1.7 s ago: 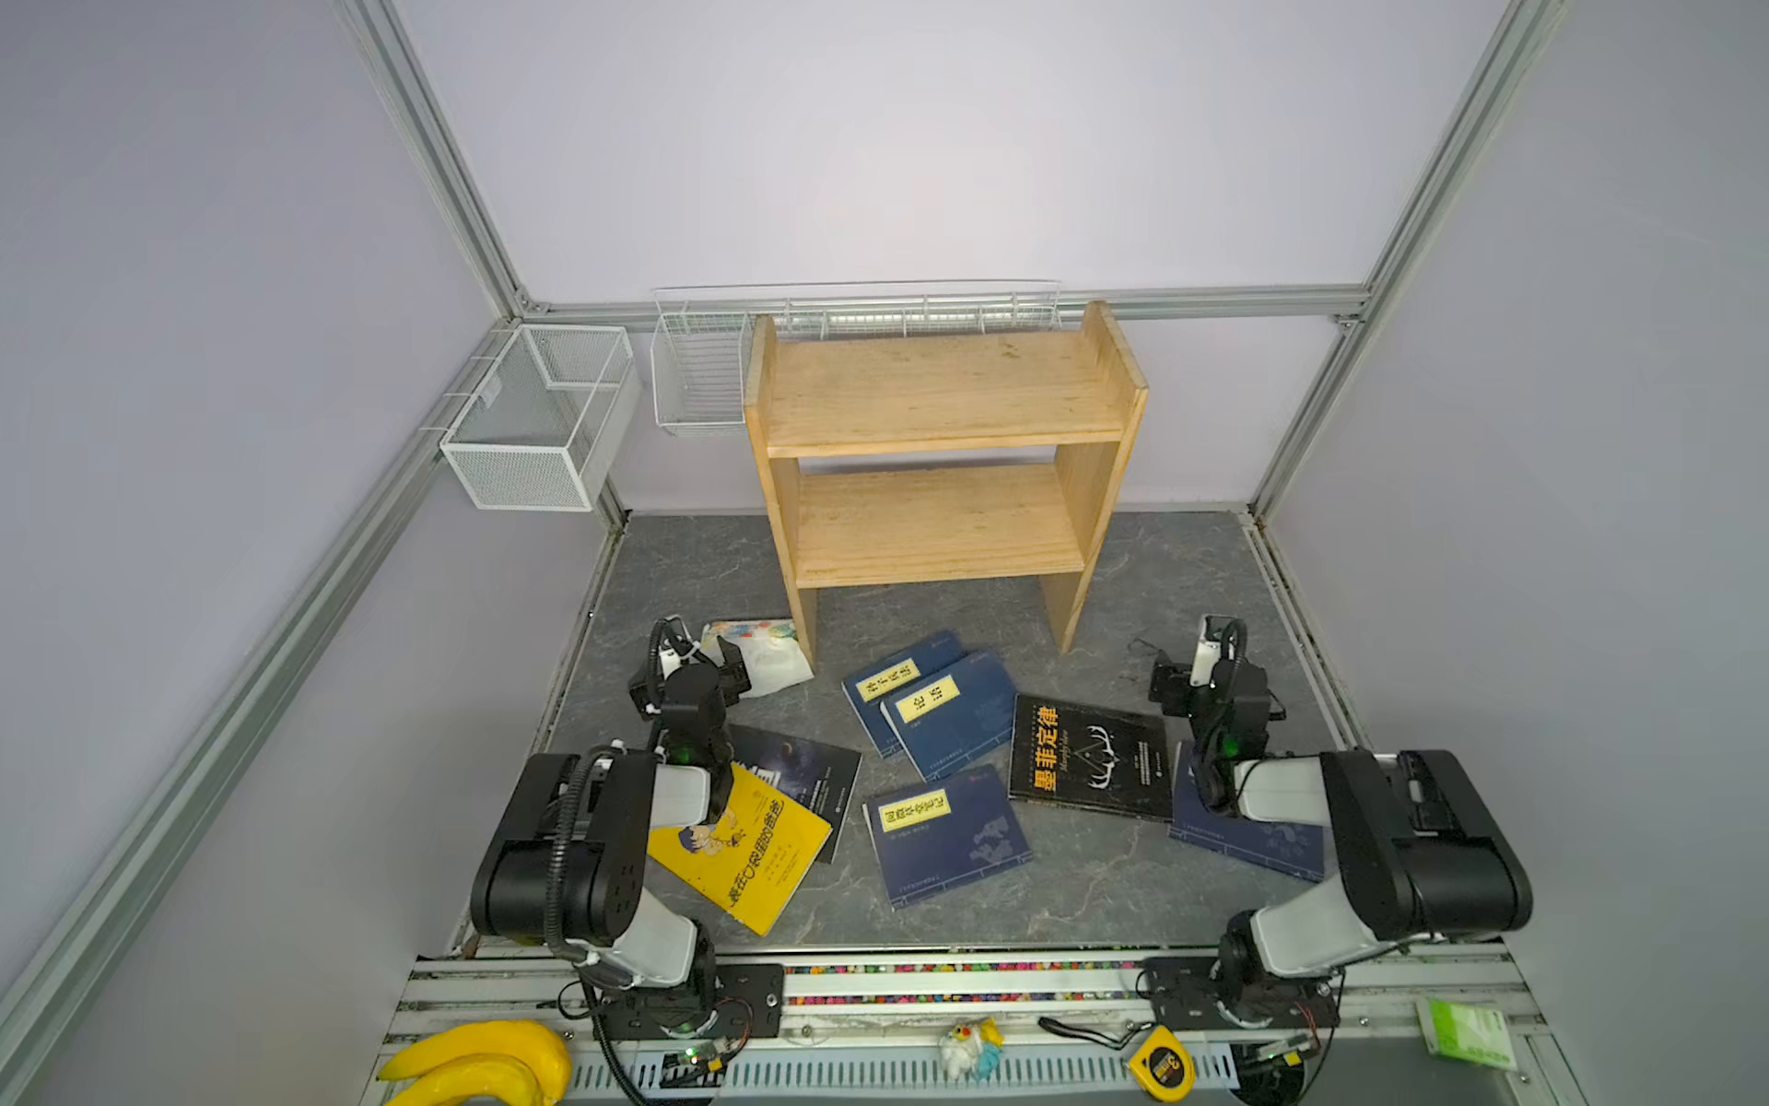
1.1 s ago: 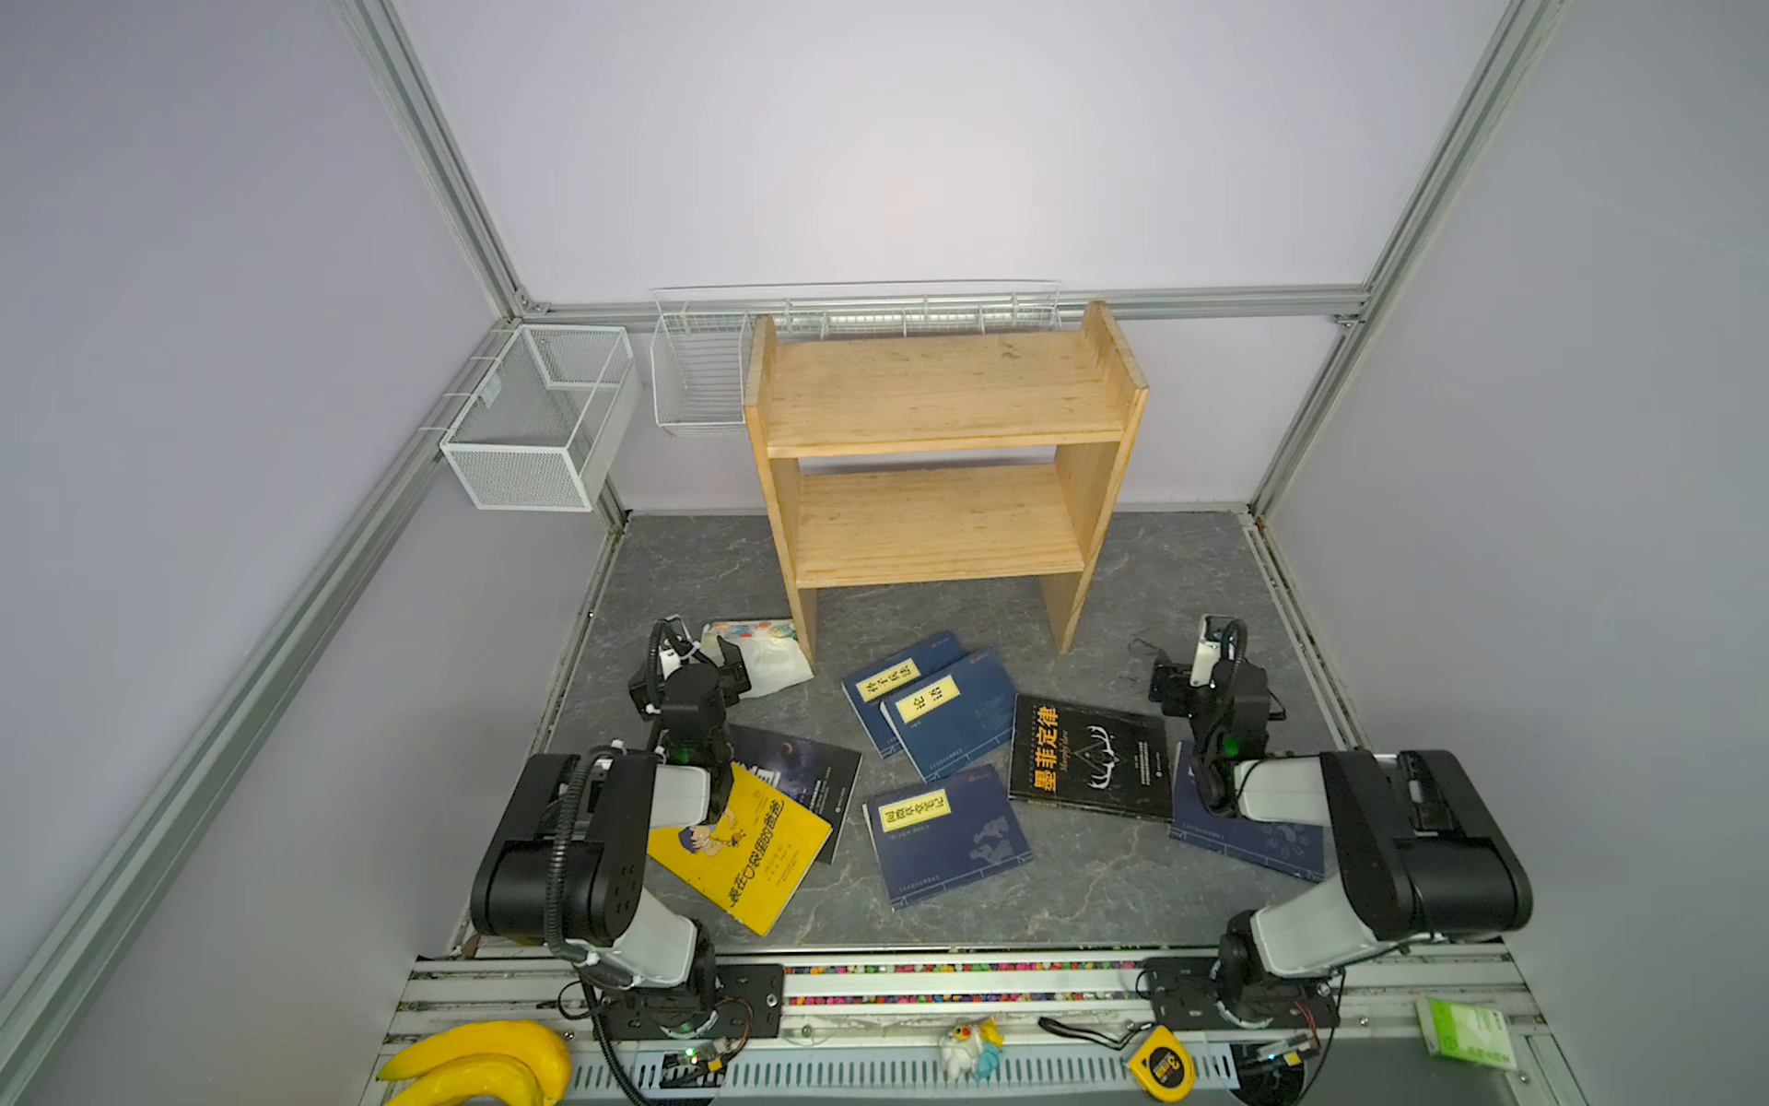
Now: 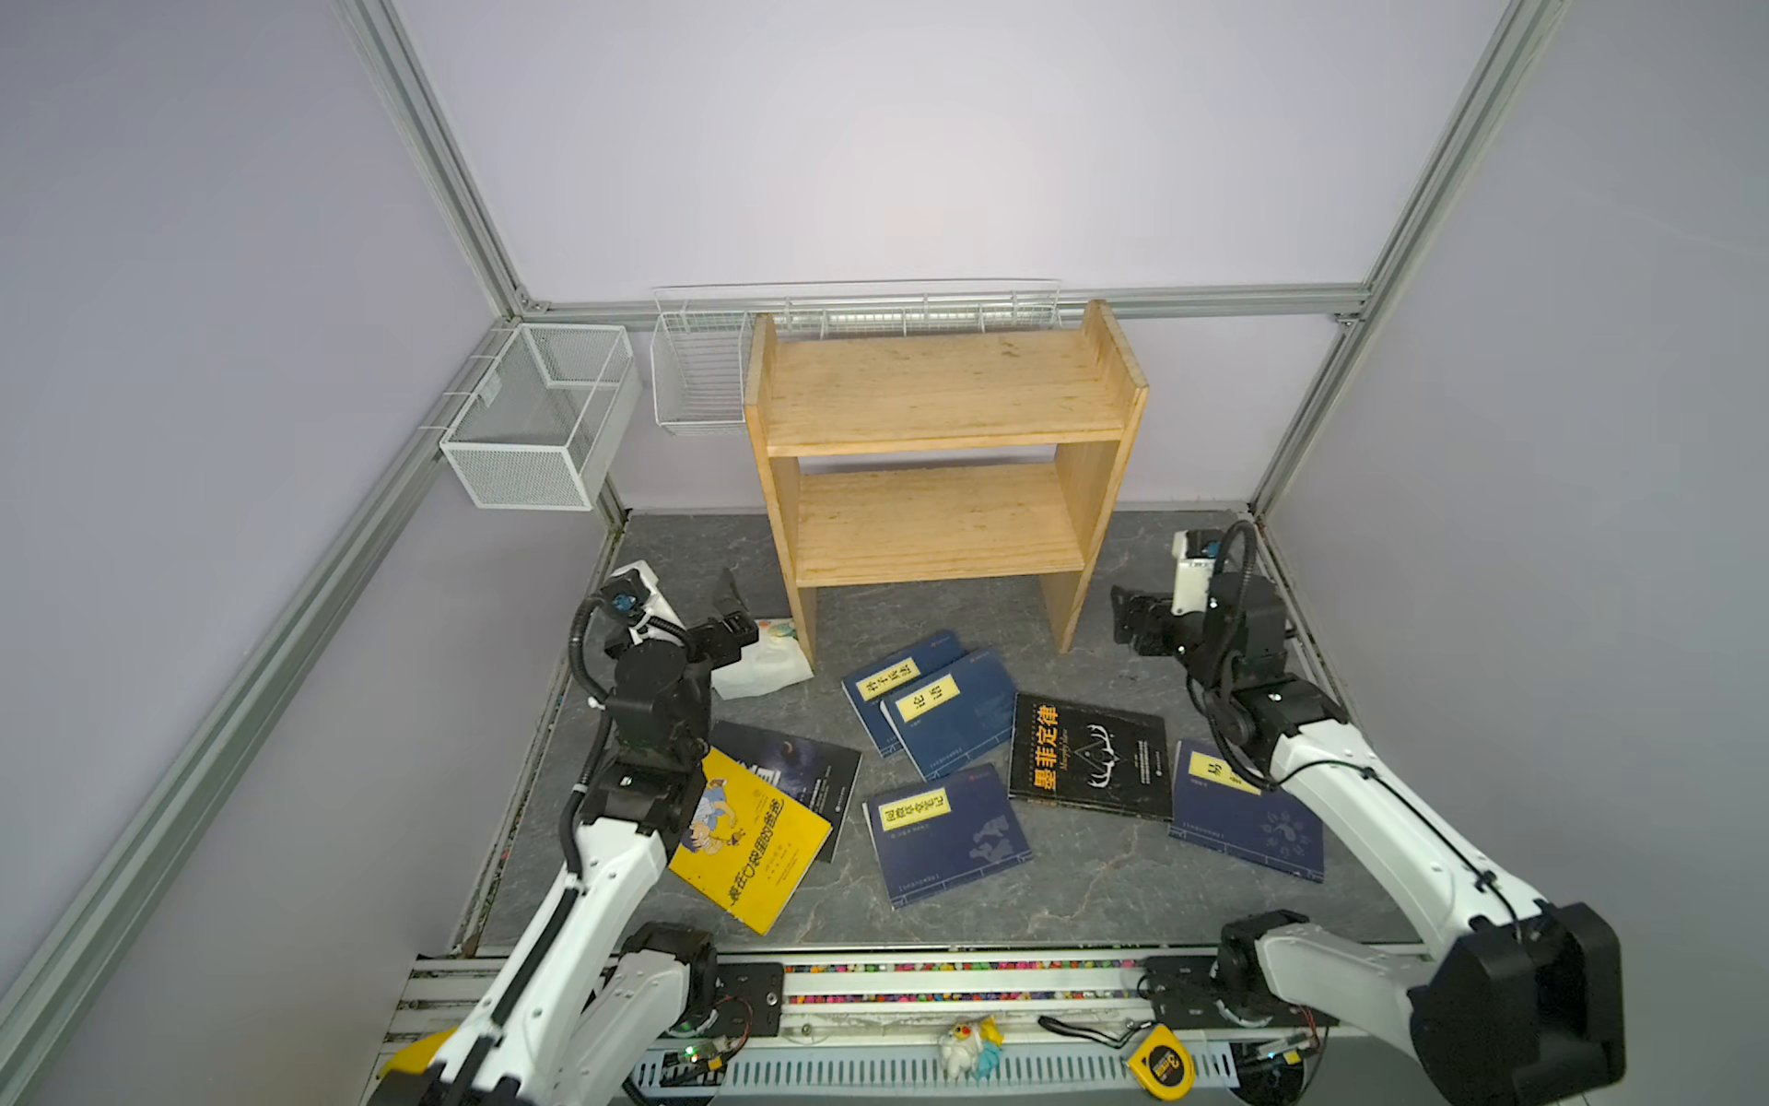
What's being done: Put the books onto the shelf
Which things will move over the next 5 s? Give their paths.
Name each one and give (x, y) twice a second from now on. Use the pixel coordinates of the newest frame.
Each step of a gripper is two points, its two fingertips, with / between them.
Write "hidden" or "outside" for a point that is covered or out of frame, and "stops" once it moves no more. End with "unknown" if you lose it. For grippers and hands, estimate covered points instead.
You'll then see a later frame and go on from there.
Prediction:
black book with antler cover: (1089, 755) (1089, 755) (1089, 755) (1088, 755) (1087, 755) (1086, 747) (1084, 735) (1077, 732) (1041, 713) (991, 659) (954, 603)
left gripper: (663, 575)/(730, 570) (801, 654)/(843, 675) (888, 686)/(911, 718) (933, 700)/(950, 727) (979, 713)/(989, 736) (1006, 720)/(1012, 739) (1010, 708)/(1013, 731) (1007, 702)/(1009, 727) (975, 692)/(975, 714) (926, 657)/(923, 677) (885, 611)/(881, 635)
right gripper: (1114, 589)/(1119, 633) (1035, 685)/(1046, 726) (1063, 728)/(1073, 766) (1097, 734)/(1105, 766) (1132, 740)/(1136, 766) (1149, 738)/(1152, 760) (1142, 730)/(1144, 752) (1139, 727)/(1142, 749) (1109, 681)/(1120, 705) (1061, 647)/(1077, 669) (1028, 638)/(1042, 656)

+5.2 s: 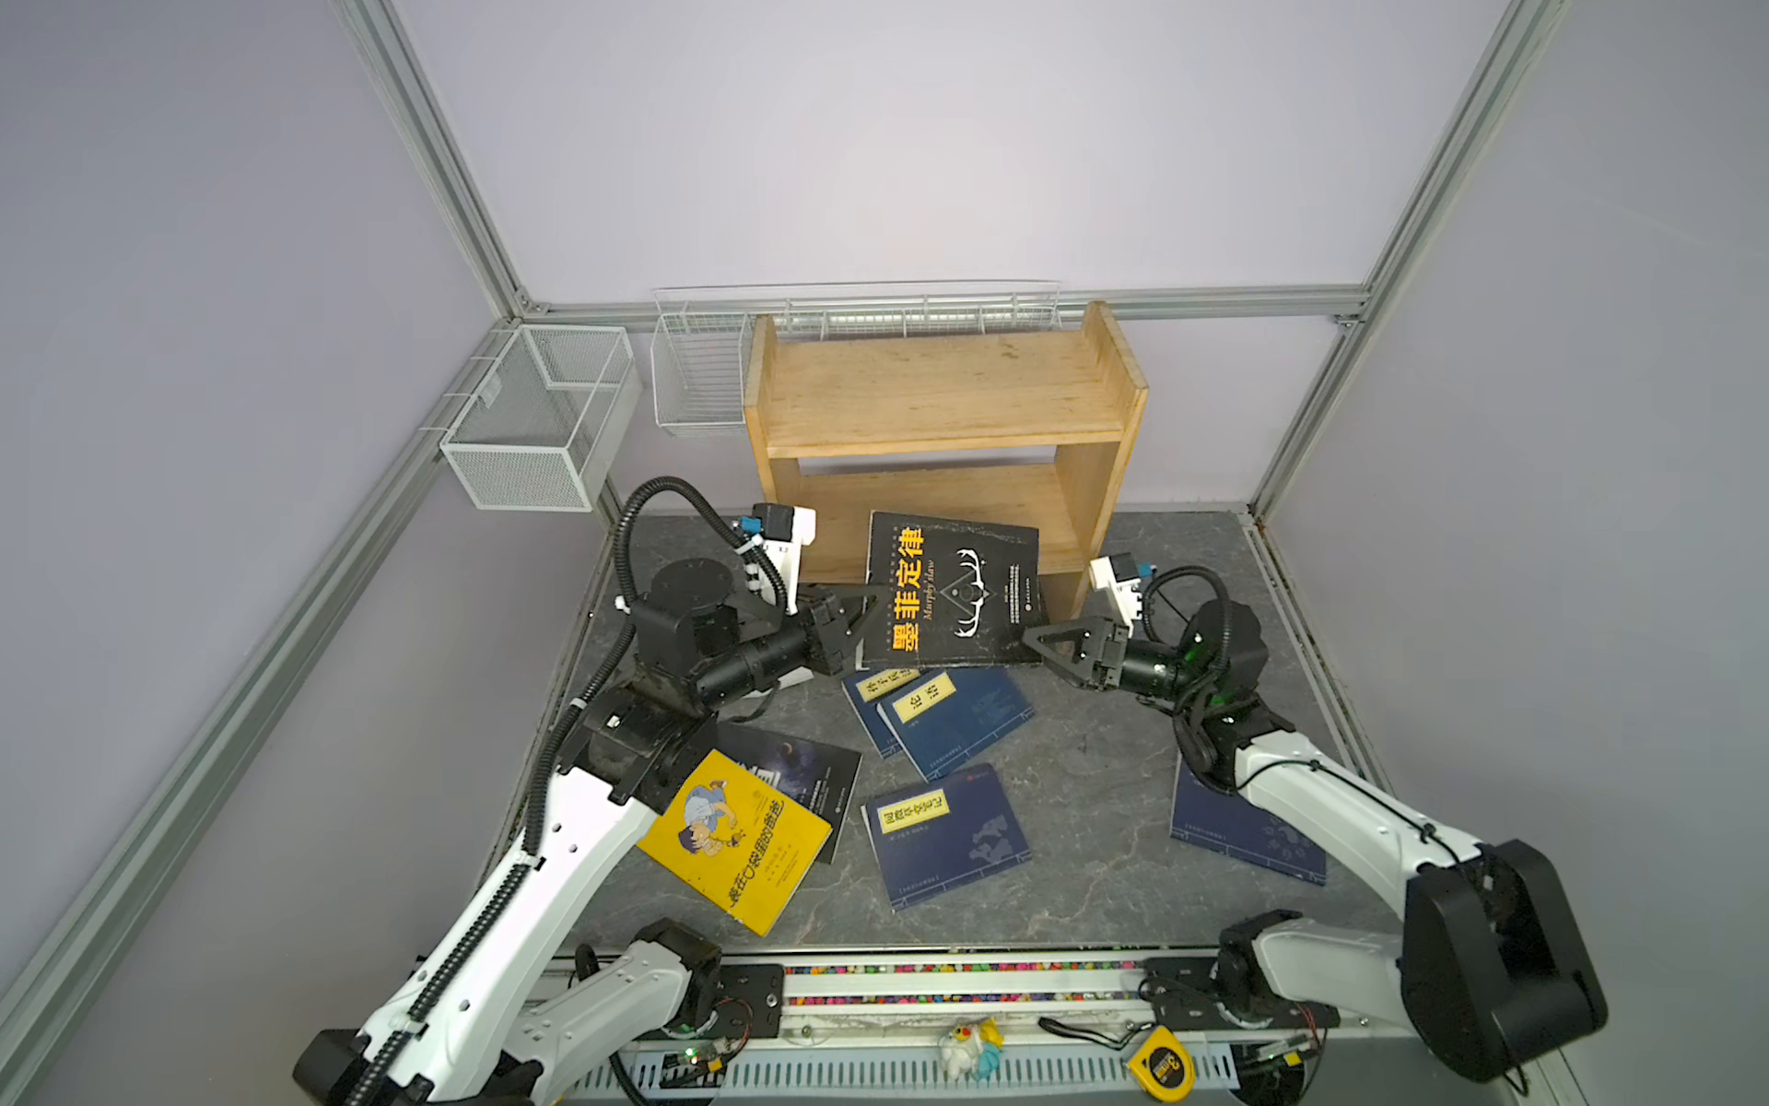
black book with antler cover: (948, 589) (948, 573) (950, 568) (950, 564) (940, 567) (910, 548) (890, 537) stops
left gripper: (876, 597)/(871, 622) (880, 581)/(872, 603) (875, 573)/(867, 595) (868, 564)/(860, 589) (849, 539)/(843, 586) (833, 586)/(834, 626) (830, 586)/(835, 616) (836, 571)/(840, 592) stops
right gripper: (1023, 633)/(1036, 650) (1015, 626)/(1028, 646) (1007, 621)/(1021, 642) (999, 615)/(1013, 636) (987, 600)/(1000, 619) (957, 579)/(969, 597) (935, 568)/(946, 584) (927, 562)/(938, 579) (922, 557)/(933, 574) (928, 547)/(938, 566) (939, 534)/(947, 556)

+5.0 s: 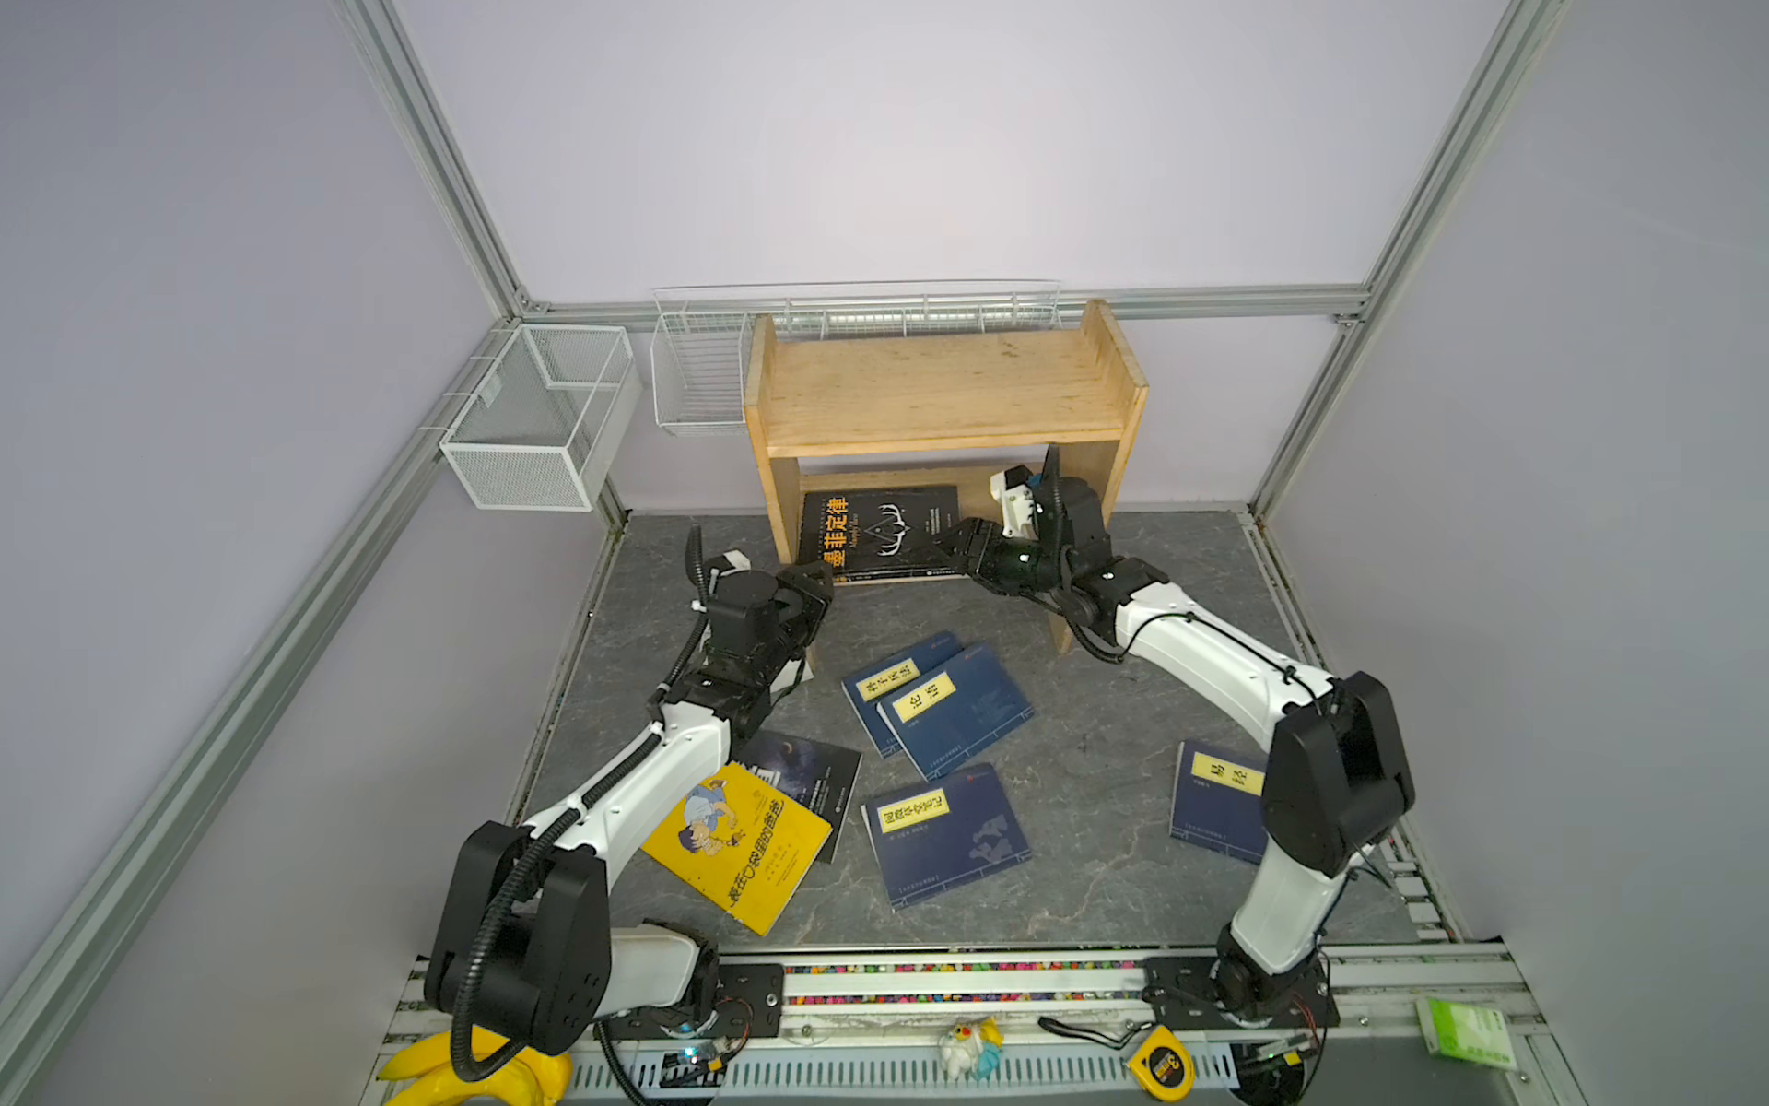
left gripper: (829, 567)/(832, 586) (832, 560)/(836, 582) (835, 553)/(840, 578) (840, 547)/(846, 575) (819, 555)/(827, 592) (824, 579)/(833, 622) (936, 669)/(937, 705) (948, 688)/(947, 720) (882, 691)/(883, 721) (801, 740)/(805, 766) (750, 775)/(757, 798)
right gripper: (940, 534)/(948, 556) (946, 535)/(950, 561) (952, 536)/(952, 566) (954, 534)/(951, 567) (954, 534)/(951, 571) (984, 549)/(979, 591) (1138, 627)/(1121, 671) (1169, 668)/(1154, 704) (1082, 696)/(1075, 724) (941, 741)/(937, 773) (840, 767)/(837, 798)

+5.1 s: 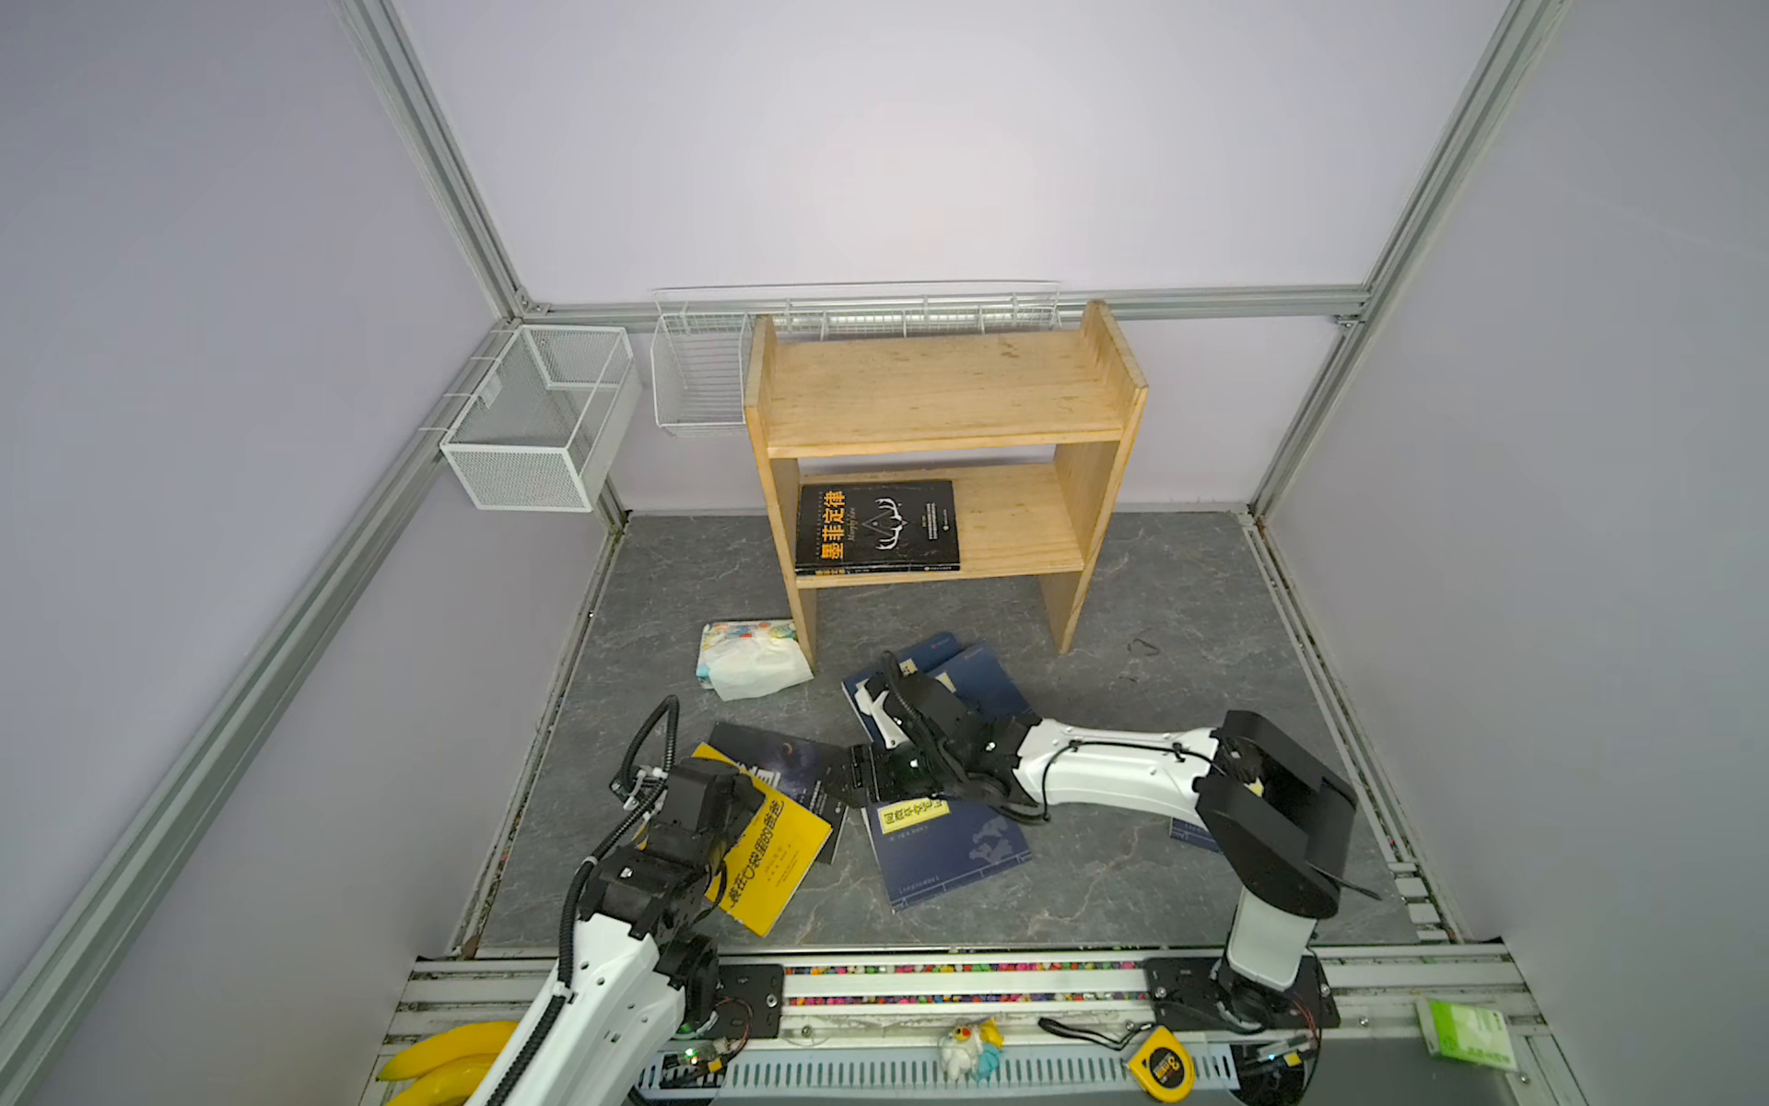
yellow book: (733, 838) (741, 828) (749, 816) (759, 801) (815, 736) (868, 718) (885, 687) (868, 654) (873, 617) (892, 563) (907, 554)
left gripper: (749, 777)/(757, 799) (749, 775)/(759, 796) (757, 760)/(768, 782) (768, 746)/(776, 769) (794, 724)/(799, 751) (857, 715)/(842, 740) (874, 689)/(853, 713) (861, 670)/(848, 689) (876, 628)/(863, 651) (895, 574)/(887, 602) (912, 563)/(904, 593)
right gripper: (835, 766)/(832, 796) (807, 778)/(802, 808) (793, 780)/(788, 810) (807, 765)/(804, 788) (848, 722)/(862, 733) (902, 704)/(916, 715) (923, 675)/(940, 689) (935, 644)/(951, 666) (1012, 579)/(1023, 629) (995, 618)/(1024, 653) (972, 609)/(994, 636)

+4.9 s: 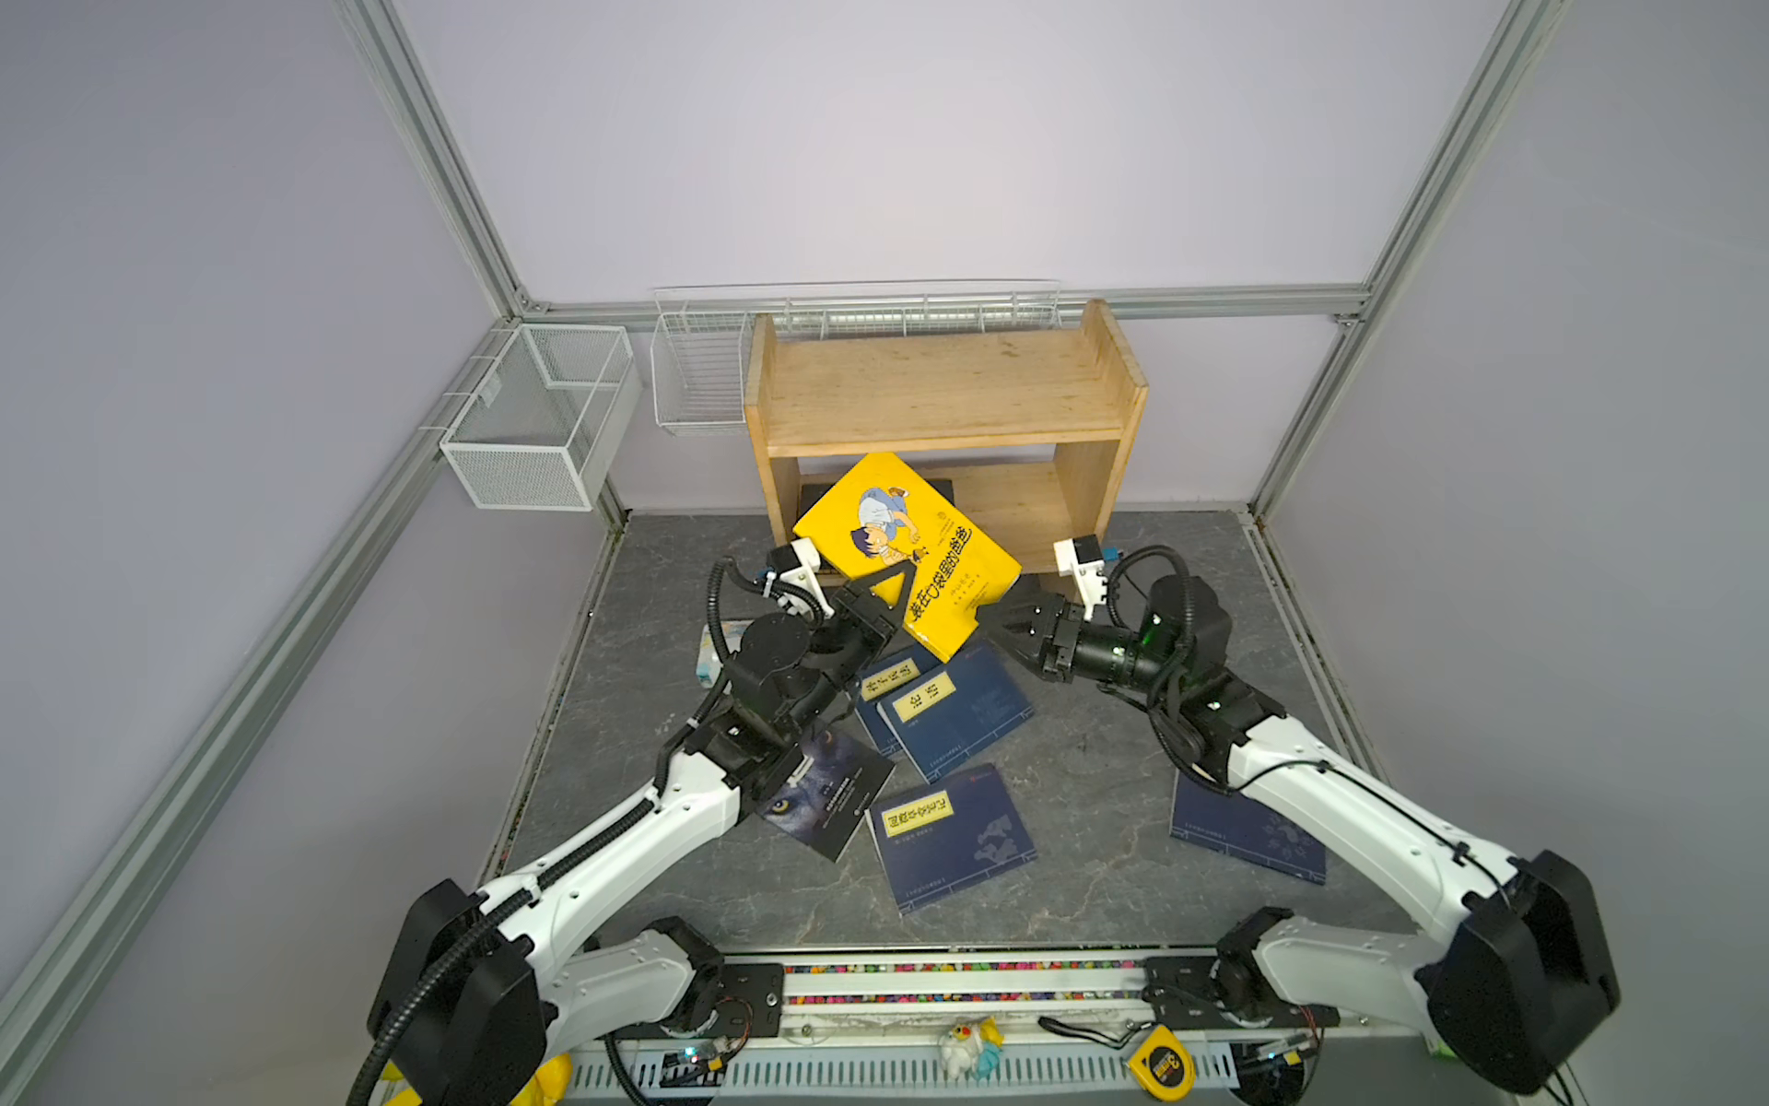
yellow book: (907, 556) (907, 545) (905, 566) (901, 568) (896, 556) (887, 542) (876, 526) (875, 526) (876, 520) stops
left gripper: (912, 564)/(904, 594) (910, 554)/(904, 584) (878, 563)/(871, 591) (862, 564)/(855, 593) (855, 559)/(852, 590) (845, 550)/(845, 580) (843, 539)/(847, 569) (823, 556)/(833, 598) (771, 622)/(802, 650) (771, 622)/(802, 650) (785, 596)/(812, 627)
right gripper: (976, 611)/(998, 639) (947, 598)/(967, 621) (955, 605)/(974, 623) (960, 607)/(979, 624) (957, 603)/(974, 622) (954, 592)/(971, 611) (951, 560)/(966, 577) (945, 547)/(959, 564) (943, 536)/(956, 553) stops

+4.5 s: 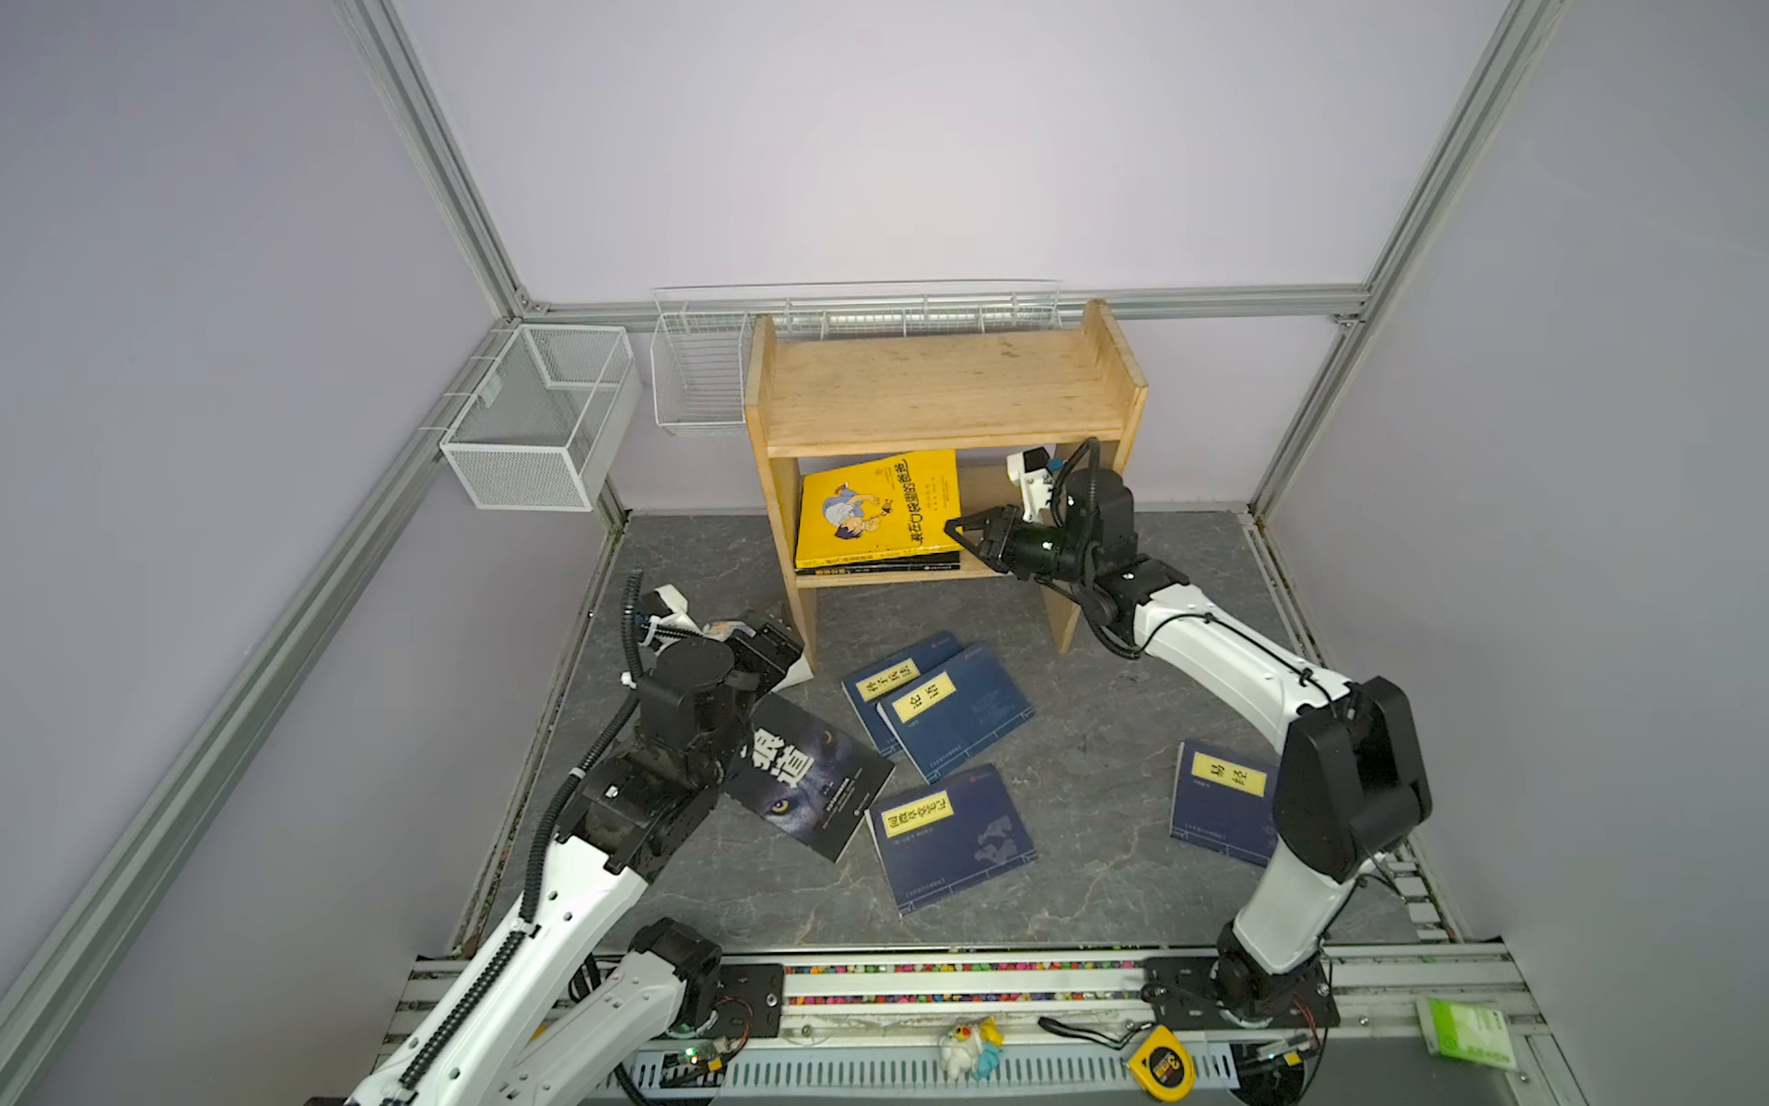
left gripper: (771, 622)/(802, 650) (785, 596)/(812, 627) (799, 570)/(822, 604) (813, 545)/(832, 581) (814, 546)/(835, 581) (813, 547)/(835, 581) (817, 560)/(829, 604) (803, 641)/(812, 692) (767, 751)/(792, 783) (762, 768)/(782, 792) (765, 753)/(782, 775)
right gripper: (945, 523)/(959, 542) (943, 525)/(957, 544) (942, 528)/(955, 546) (940, 531)/(954, 547) (935, 531)/(951, 552) (939, 532)/(951, 558) (954, 537)/(964, 567) (935, 608)/(952, 641) (875, 708)/(893, 740) (838, 713)/(852, 744) (832, 713)/(841, 744)

